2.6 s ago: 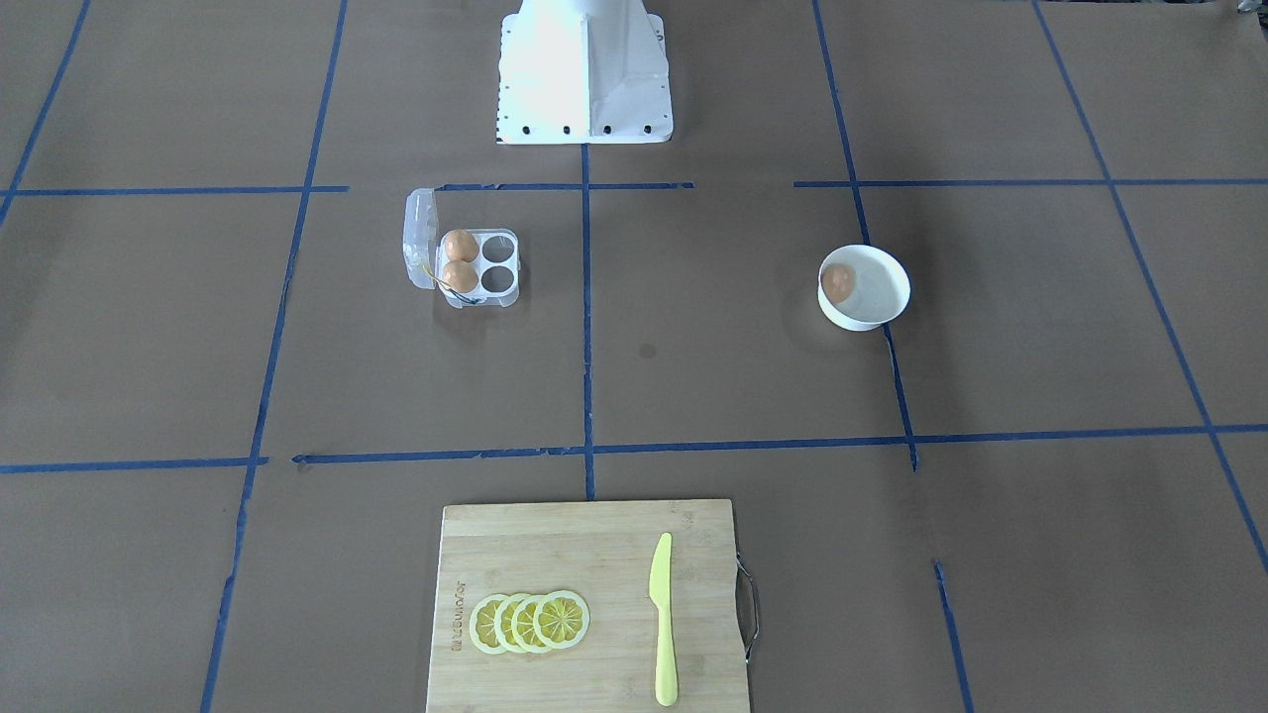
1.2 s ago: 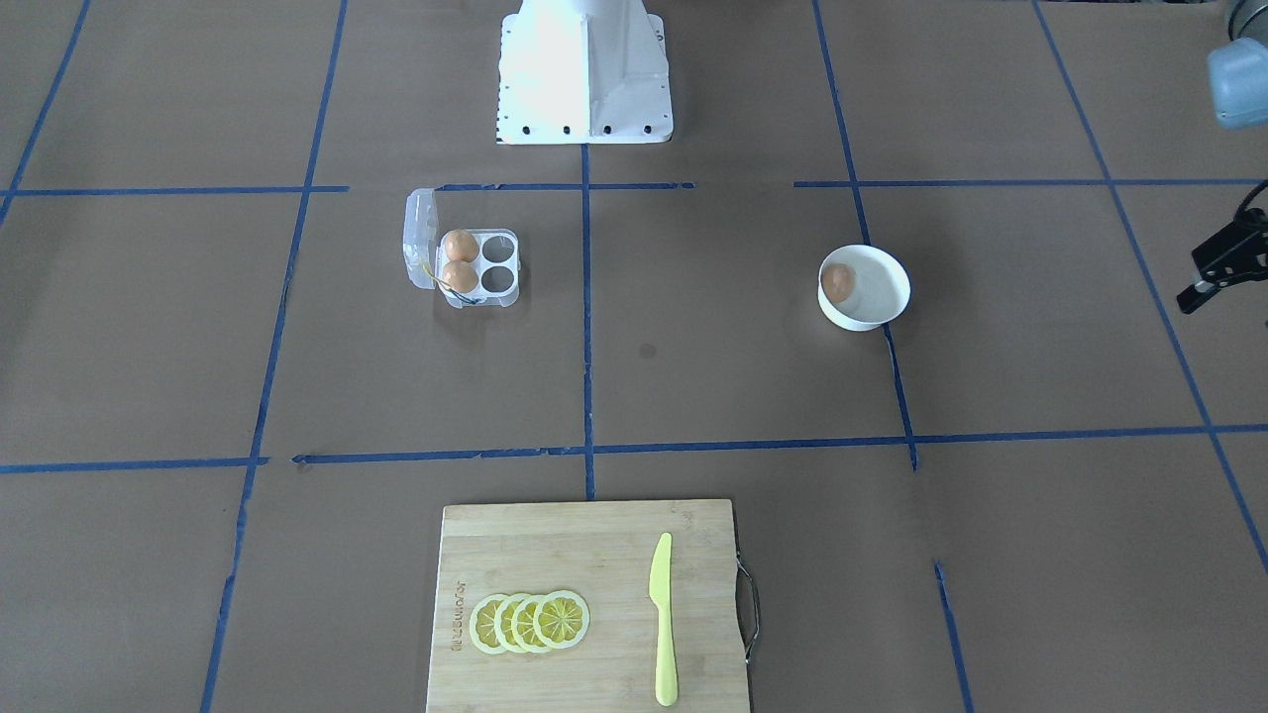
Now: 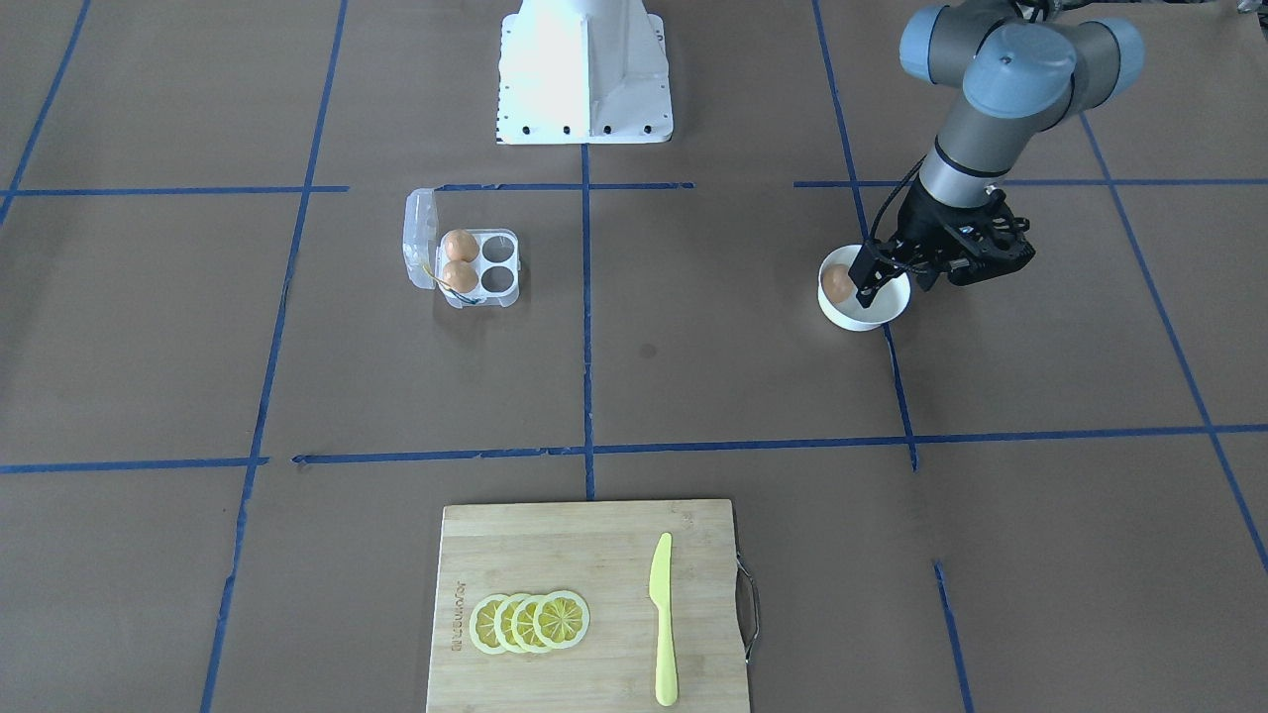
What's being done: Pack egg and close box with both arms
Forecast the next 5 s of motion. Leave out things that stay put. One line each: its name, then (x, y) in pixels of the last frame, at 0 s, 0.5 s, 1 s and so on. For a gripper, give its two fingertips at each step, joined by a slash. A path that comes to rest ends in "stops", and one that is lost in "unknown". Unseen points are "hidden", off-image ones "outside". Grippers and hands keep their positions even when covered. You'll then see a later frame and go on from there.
brown egg: (838, 283) (838, 283) (839, 285) (841, 284) (842, 280) (846, 280) (854, 279) (862, 273) (870, 268) (806, 257) (668, 239)
robot's left gripper: (922, 288)/(864, 302) (896, 284)/(843, 297) (888, 287)/(837, 297) (878, 281)/(829, 290) (872, 278)/(823, 286) (871, 279)/(825, 287) (867, 281)/(829, 288) (868, 280)/(829, 287) (880, 278)/(841, 286) (869, 264)/(828, 272) (697, 255)/(658, 255)

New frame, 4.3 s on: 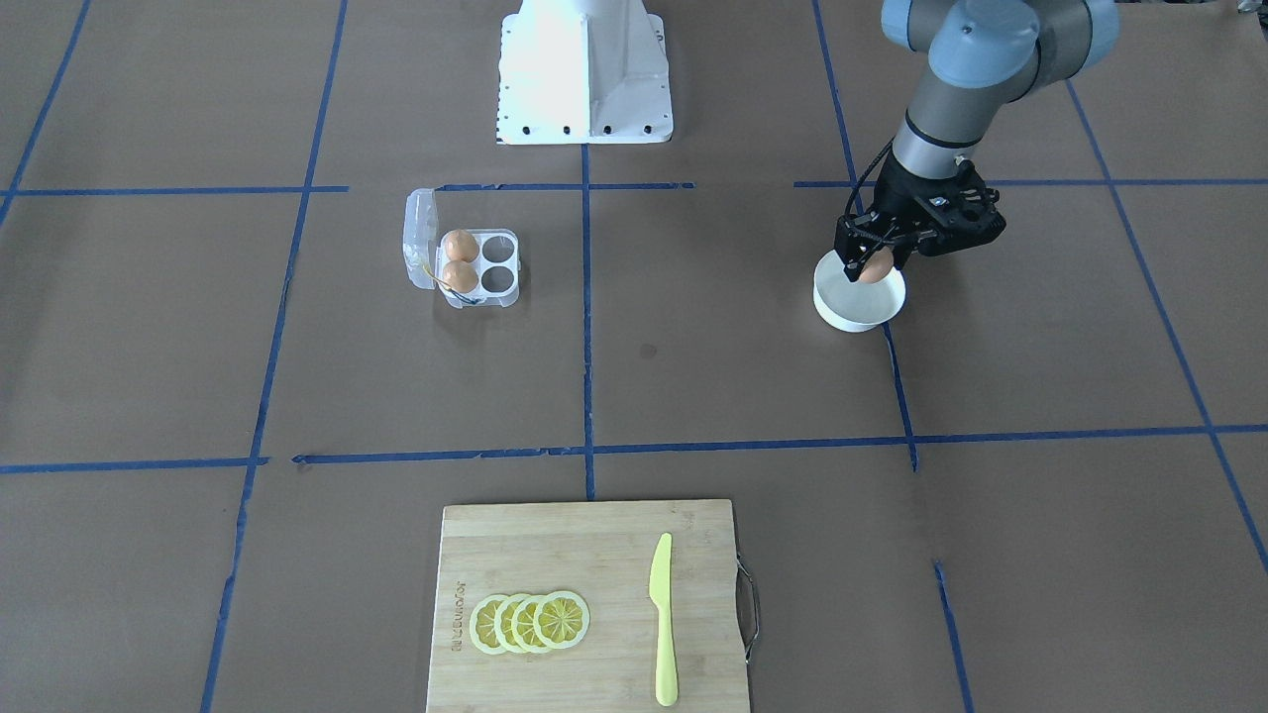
brown egg: (874, 265) (736, 248) (598, 230) (521, 227) (500, 238) stops
robot's left gripper: (891, 269)/(851, 278) (793, 264)/(751, 269) (606, 243)/(568, 240) (520, 235)/(484, 227) (504, 244)/(467, 237) (507, 250)/(469, 243) (517, 247)/(460, 233) (531, 250)/(469, 235) (606, 266)/(533, 257) (786, 288)/(702, 287) (972, 315)/(874, 315)
robot's right gripper: outside outside outside outside outside outside outside outside (3, 314)/outside (228, 288)/(172, 290) (358, 244)/(352, 245)

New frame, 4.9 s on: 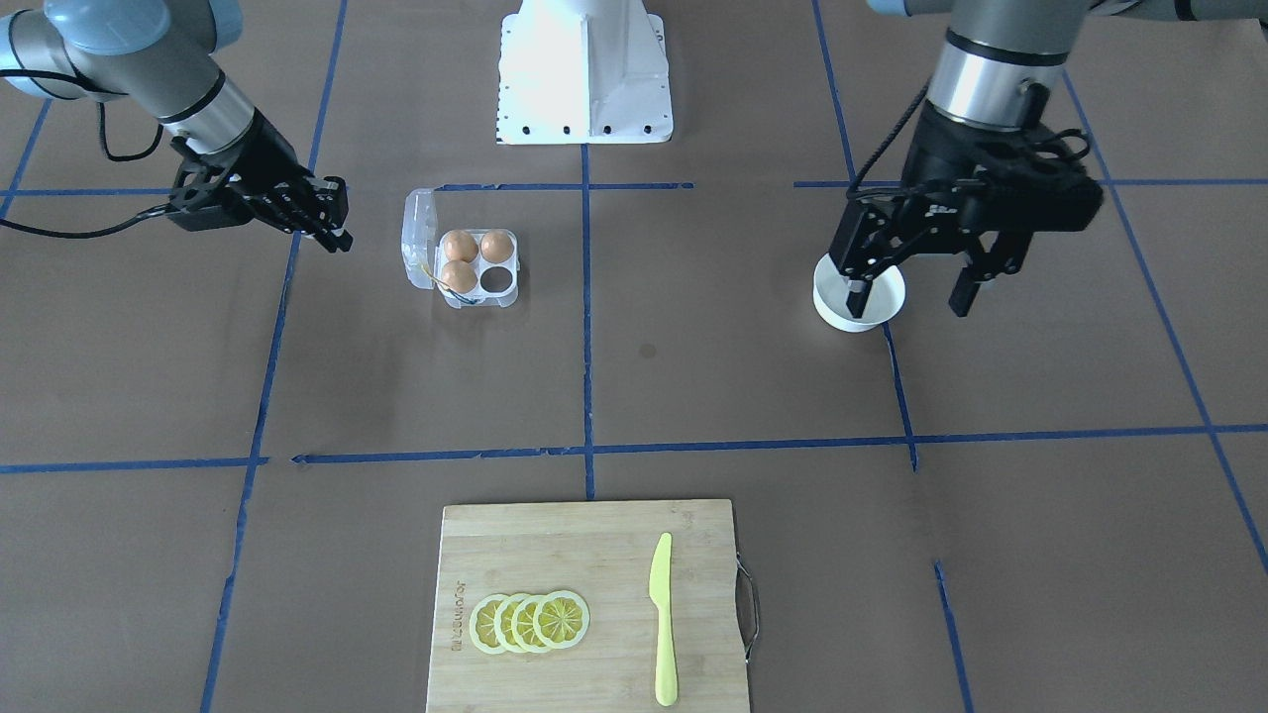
robot's left gripper: (955, 313)/(859, 313) (1030, 320)/(926, 321) (1051, 328)/(946, 329) (1087, 334)/(986, 329) (1182, 326)/(1079, 314) outside/(1254, 320) outside outside outside outside outside
robot's right gripper: (350, 249)/(336, 250) (439, 232)/(439, 232) (537, 220)/(537, 220) (583, 202)/(557, 213) (516, 245)/(441, 258) (320, 305)/(227, 323) (10, 305)/outside outside outside outside outside

